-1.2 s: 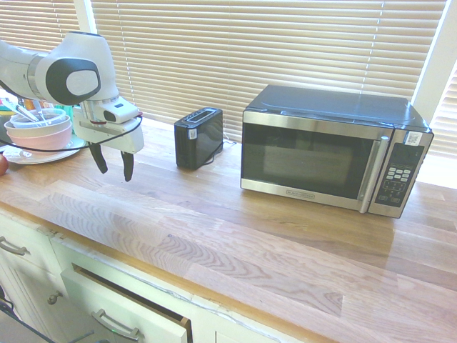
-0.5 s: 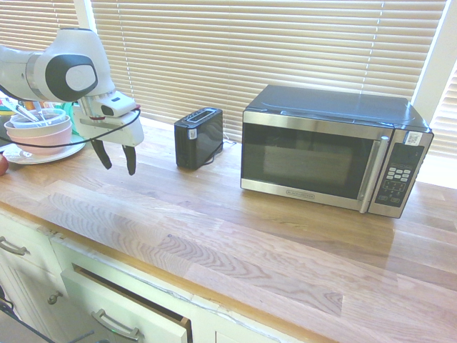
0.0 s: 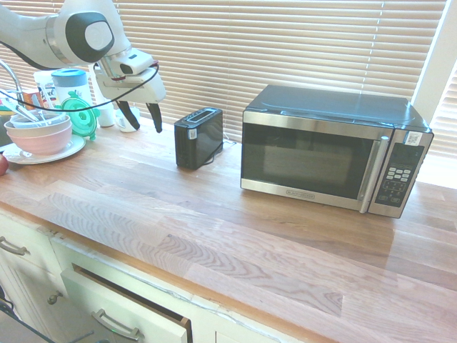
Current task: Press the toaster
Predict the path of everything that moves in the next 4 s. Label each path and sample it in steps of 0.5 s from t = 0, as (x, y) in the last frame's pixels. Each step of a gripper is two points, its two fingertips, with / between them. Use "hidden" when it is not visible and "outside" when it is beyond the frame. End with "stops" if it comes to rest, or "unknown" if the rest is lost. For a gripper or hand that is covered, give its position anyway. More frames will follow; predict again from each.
robot gripper: (138, 129)/(159, 132) (150, 127)/(171, 128) (161, 125)/(184, 124) (170, 123)/(194, 121) (170, 121)/(191, 119) (175, 121)/(187, 120) (179, 125)/(186, 125) (180, 131)/(186, 131) (182, 137)/(185, 137)

